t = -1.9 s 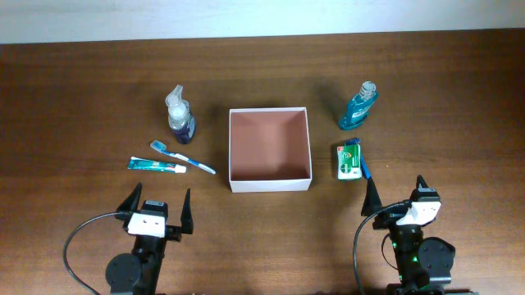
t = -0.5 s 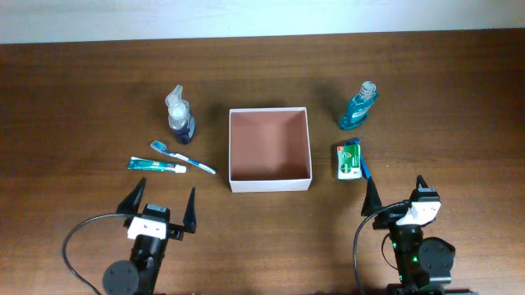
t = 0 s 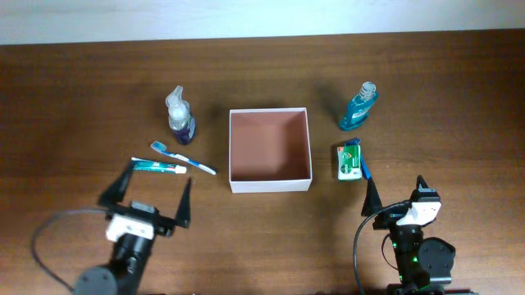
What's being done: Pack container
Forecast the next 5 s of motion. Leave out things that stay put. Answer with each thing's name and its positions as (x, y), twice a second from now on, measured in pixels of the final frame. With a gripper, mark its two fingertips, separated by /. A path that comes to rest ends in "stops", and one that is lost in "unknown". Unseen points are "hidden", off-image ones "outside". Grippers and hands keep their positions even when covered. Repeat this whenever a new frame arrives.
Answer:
clear pump soap bottle with purple liquid: (180, 117) (180, 117) (180, 117) (180, 117) (180, 116) (179, 116) (184, 111) (196, 99) (238, 105) (255, 112) (255, 114)
robot's left gripper: (133, 161)/(186, 176) (155, 104)/(196, 113) (156, 102)/(194, 106) (161, 91)/(188, 96) (164, 94)/(189, 98) (171, 97)/(184, 99) (172, 94)/(181, 96) (180, 66)/(189, 69) (245, 84)/(251, 92) (269, 101)/(272, 110) (271, 108)/(273, 117)

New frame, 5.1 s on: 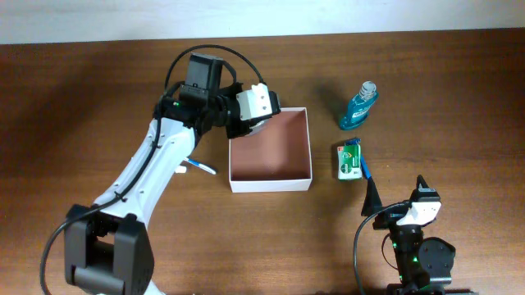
clear pump soap bottle with purple liquid: (255, 115) (251, 120) (247, 127) stops
robot's left gripper: (267, 107)/(269, 115) (264, 110)/(266, 118) (263, 89)/(272, 128) (225, 54)/(252, 85) (169, 128)/(205, 124) (170, 152)/(193, 137) (162, 180)/(175, 165) (166, 180)/(174, 170) (164, 182)/(176, 167) stops

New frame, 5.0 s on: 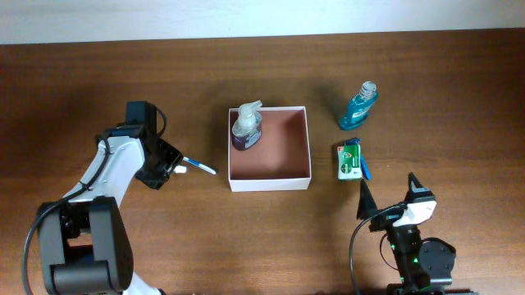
teal mouthwash bottle: (358, 107) (358, 107) (358, 107) (359, 107) (359, 107) (359, 107) (362, 107) (354, 95) (304, 109) (286, 119) (284, 118)
robot's left gripper: (164, 181)/(176, 165) (164, 185)/(179, 165) (163, 189)/(180, 167) stops
robot's right gripper: (363, 181)/(404, 176) (381, 126)/(426, 129) (355, 97)/(393, 99) (353, 98)/(377, 94) (350, 94)/(377, 88) (352, 90)/(375, 86) (362, 88)/(371, 87) (351, 73)/(361, 70) (307, 88)/(316, 86) (282, 101)/(290, 99) (283, 98)/(291, 97)

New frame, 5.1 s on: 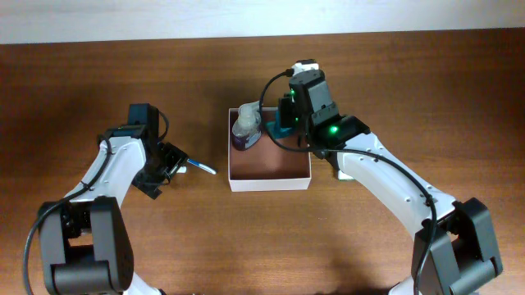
robot's left gripper: (161, 192)/(181, 167) (161, 192)/(181, 167) (161, 192)/(181, 168) (156, 194)/(176, 170) (155, 193)/(175, 169) (157, 171)/(173, 158) (189, 109)/(203, 104) (221, 100)/(236, 99) (225, 93)/(241, 96) (229, 97)/(250, 104) (223, 94)/(260, 106)
robot's right gripper: (287, 96)/(295, 95) (294, 93)/(301, 94) (289, 92)/(301, 94) (280, 89)/(312, 92) (304, 91)/(343, 92) (324, 104)/(368, 105) (439, 115)/(480, 138) (446, 117)/(487, 142) stops

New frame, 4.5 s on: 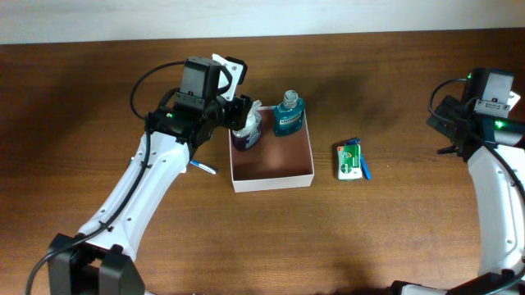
robot's left gripper: (229, 97)/(250, 104) (223, 94)/(260, 106) (222, 96)/(260, 108) (230, 91)/(262, 114) (233, 83)/(262, 112) (235, 86)/(263, 116) (238, 95)/(259, 119) (235, 100)/(255, 123) (238, 106)/(249, 119) (241, 109)/(247, 116) (239, 99)/(257, 120)

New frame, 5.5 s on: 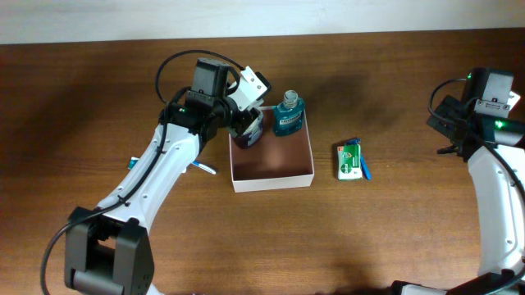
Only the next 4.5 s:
clear pump soap bottle with purple liquid: (249, 124) (248, 124) (248, 124) (249, 125) (249, 123) (247, 120) (254, 118) (252, 116) stops
robot's left gripper: (243, 97)/(257, 112) (247, 98)/(255, 107) (243, 101)/(258, 118) (247, 106)/(259, 119) (250, 106)/(258, 115) (247, 100)/(255, 110) (252, 95)/(259, 106) (251, 93)/(257, 105) (258, 92)/(261, 105) (254, 90)/(257, 103)

